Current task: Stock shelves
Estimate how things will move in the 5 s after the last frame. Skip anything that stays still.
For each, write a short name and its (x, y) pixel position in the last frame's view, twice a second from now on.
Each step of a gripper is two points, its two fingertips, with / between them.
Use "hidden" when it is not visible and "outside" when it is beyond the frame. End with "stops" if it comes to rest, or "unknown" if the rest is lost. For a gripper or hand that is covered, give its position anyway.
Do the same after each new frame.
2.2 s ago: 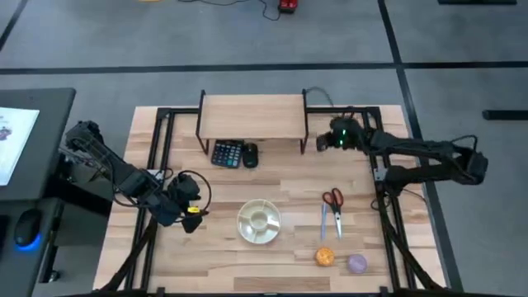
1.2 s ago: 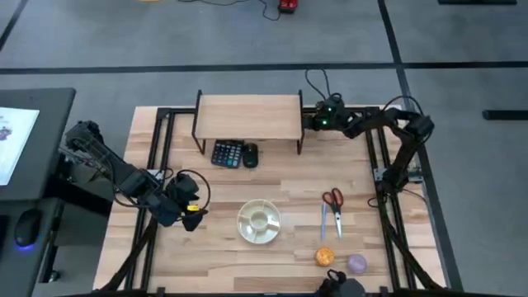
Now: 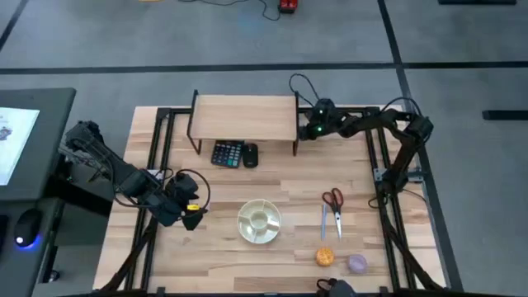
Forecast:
wooden shelf with black legs: (243, 120) (239, 120) (234, 120) (229, 121) (229, 121) (229, 121) (234, 122) (249, 128) (255, 129) (256, 124) (262, 120)
left gripper: (205, 213)/(207, 210) (206, 211)/(208, 208) (206, 210)/(208, 207) (206, 210)/(208, 206) (207, 209)/(208, 205) (207, 207)/(209, 204) (207, 207)/(209, 204) (207, 207)/(209, 203) (207, 203)/(209, 200) stops
right gripper: (297, 133)/(297, 130) (293, 133)/(293, 129) (289, 133)/(289, 129) (292, 127)/(292, 123) (295, 115)/(295, 111) (283, 112)/(283, 104) (284, 109)/(283, 99) (294, 103)/(293, 96) (298, 100)/(296, 96) (300, 102)/(299, 97) (306, 102)/(305, 97)

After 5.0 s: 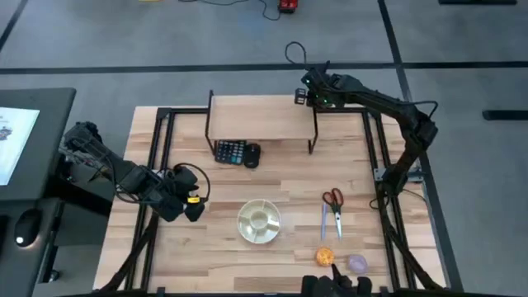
round cream divided organizer: (259, 221) (259, 221) (259, 221) (259, 221) (255, 225) (245, 235) (243, 238) stops
right gripper: (306, 102)/(305, 97) (312, 99)/(312, 89) (307, 149)/(306, 133) (283, 197)/(283, 180) (266, 198)/(267, 180) (260, 194)/(261, 177) (259, 186)/(261, 170) (263, 171)/(269, 157) (264, 166)/(273, 154) (264, 163)/(275, 153) (261, 153)/(276, 146)

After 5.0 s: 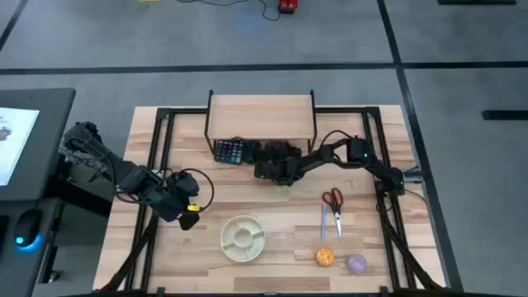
black computer mouse: (252, 152) (254, 143) stops
small round pink container: hidden hidden hidden hidden hidden hidden hidden hidden hidden (329, 216) (315, 215)
right gripper: (261, 153)/(276, 146) (261, 143)/(278, 137) (262, 140)/(278, 135) (262, 139)/(278, 135) (262, 139)/(278, 134) (262, 139)/(277, 134) (263, 142)/(278, 137) (270, 168)/(284, 162) (296, 196)/(309, 188) (320, 217)/(330, 204) (313, 222)/(321, 207)

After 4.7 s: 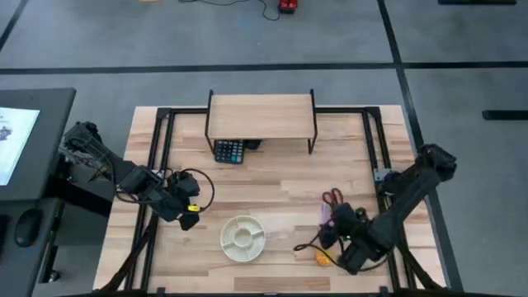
small round pink container: (329, 216) (306, 214) (312, 210) stops
right gripper: (326, 224)/(335, 209) (304, 221)/(311, 206) (310, 219)/(315, 203) (306, 220)/(309, 195) (284, 205)/(288, 178) (256, 179)/(266, 160) (245, 163)/(257, 146) (240, 158)/(252, 144) (236, 157)/(249, 144) (234, 156)/(246, 144) (232, 156)/(244, 144)

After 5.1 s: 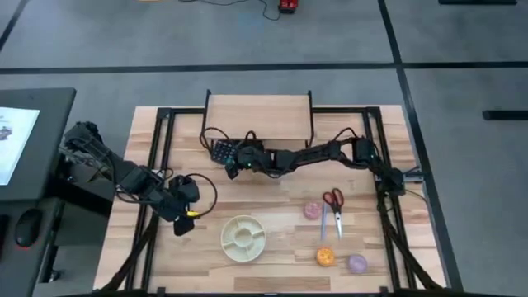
black calculator: (229, 148) (229, 148) (233, 158) (236, 167) (238, 170) (237, 170) (236, 170) (236, 170) (237, 173) (242, 184) (243, 186)
right gripper: (232, 155)/(244, 143) (231, 154)/(240, 146) (229, 164)/(237, 154) (236, 163)/(243, 153) (243, 166)/(249, 152) (245, 166)/(250, 152) (241, 164)/(246, 151) (243, 168)/(247, 154) (243, 176)/(247, 162) (247, 179)/(250, 166) (249, 178)/(249, 169)

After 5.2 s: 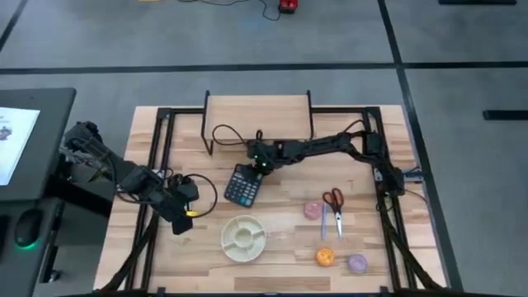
black calculator: (243, 186) (251, 183) (309, 194) (348, 208) (358, 216) (365, 222) stops
right gripper: (250, 177)/(248, 170) (260, 175)/(257, 169) (313, 183)/(310, 180) (348, 196)/(344, 193) (358, 204)/(353, 201) (358, 207)/(351, 204) (323, 197)/(310, 186) (270, 183)/(269, 167) (259, 177)/(263, 162) (249, 170)/(257, 157) (238, 163)/(251, 152)

